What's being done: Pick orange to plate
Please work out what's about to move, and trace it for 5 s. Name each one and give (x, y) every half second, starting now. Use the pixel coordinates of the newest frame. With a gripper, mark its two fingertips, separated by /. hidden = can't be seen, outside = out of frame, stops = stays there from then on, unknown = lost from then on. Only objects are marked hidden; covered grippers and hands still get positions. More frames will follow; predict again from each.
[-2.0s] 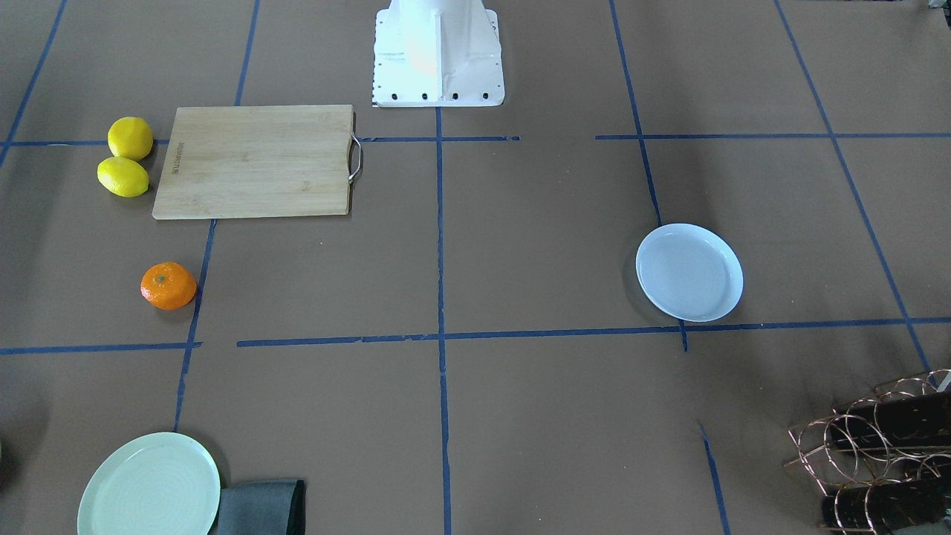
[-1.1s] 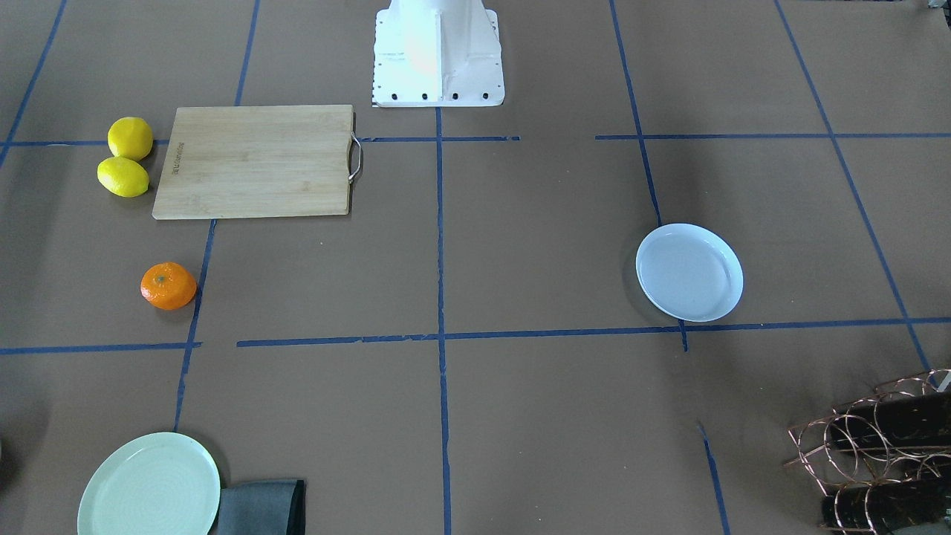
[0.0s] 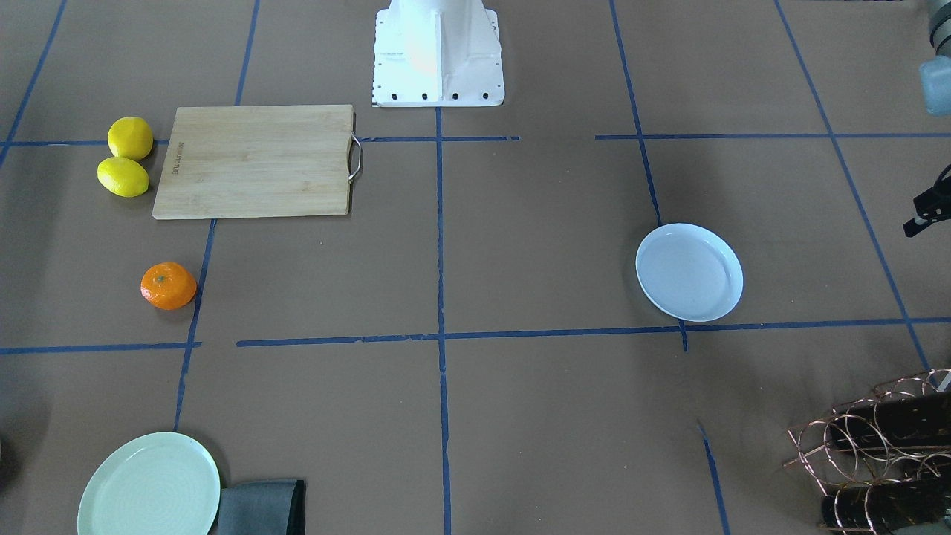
pale blue plate: (689, 272) (689, 272) (689, 272) (689, 272) (689, 272) (689, 272) (688, 272) (681, 274) (675, 275) (572, 270) (470, 265)
robot's left gripper: (935, 249)/(881, 238) (860, 254)/(811, 248) (826, 256)/(779, 251) (778, 259)/(733, 259) (755, 264)/(715, 264) (750, 269)/(717, 270) (742, 271)/(717, 272) (730, 270)/(726, 270) (726, 269)/(725, 269) (639, 276)/(638, 276) (523, 251)/(522, 251)

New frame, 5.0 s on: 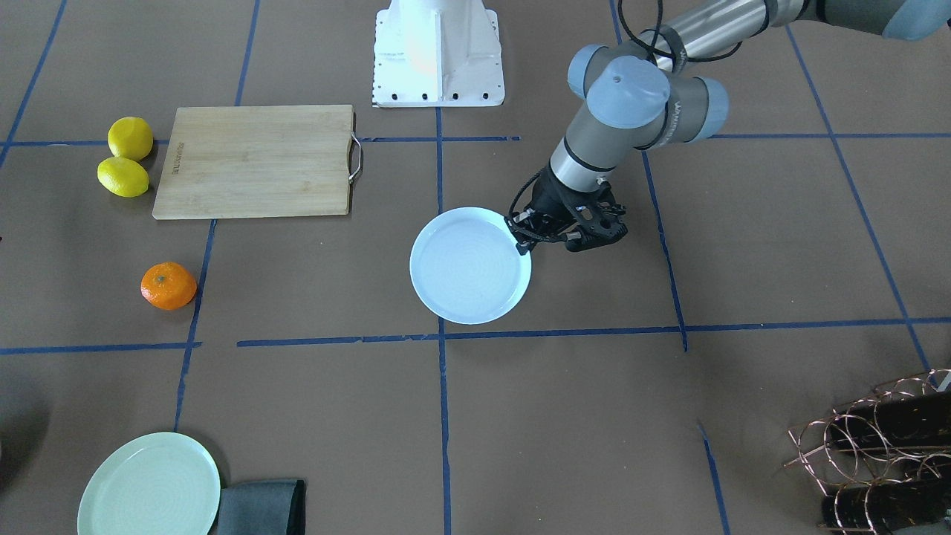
pale blue plate: (470, 265) (440, 253) stops
orange: (168, 285) (168, 285) (168, 285) (168, 285) (168, 285) (170, 286) (173, 287) (176, 288) (246, 275) (322, 261) (368, 259)
robot's left gripper: (523, 251)/(522, 251) (489, 240)/(487, 240) (503, 244)/(479, 247) (563, 243)/(514, 245) (619, 246)/(564, 247) (629, 248)/(575, 249) (631, 247)/(577, 249) (633, 247)/(578, 248) (670, 252)/(613, 250) (744, 258)/(683, 251) (828, 258)/(764, 249)
robot's right gripper: outside (53, 260)/outside (86, 264)/(21, 266) (141, 275)/(79, 278) (181, 275)/(122, 279) (194, 276)/(136, 281) (196, 287)/(138, 290) (198, 290)/(151, 293) (244, 282)/(198, 287) (351, 262)/(306, 265) (424, 261)/(382, 262)

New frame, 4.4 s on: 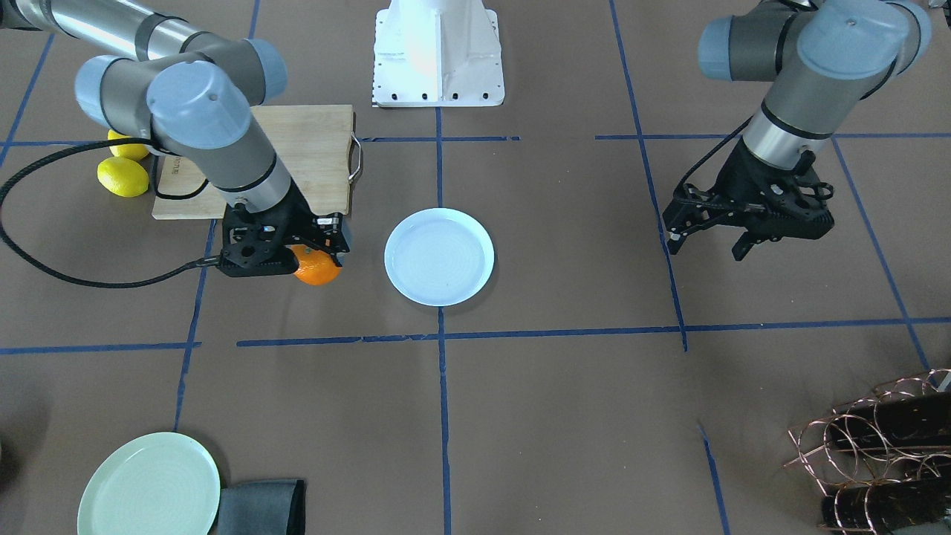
orange: (315, 262) (362, 259) (409, 257) (437, 256) stops
robot's left gripper: (731, 257)/(671, 251) (821, 259)/(757, 250) (837, 258)/(774, 249) (839, 258)/(775, 250) (855, 253)/(790, 243) outside/(908, 222) outside outside outside outside outside
robot's right gripper: (336, 264)/(291, 267) (417, 261)/(375, 262) (445, 255)/(404, 256) (460, 257)/(417, 259) (459, 248)/(404, 251) (312, 240)/(249, 248) (95, 248)/(21, 266) outside outside outside outside

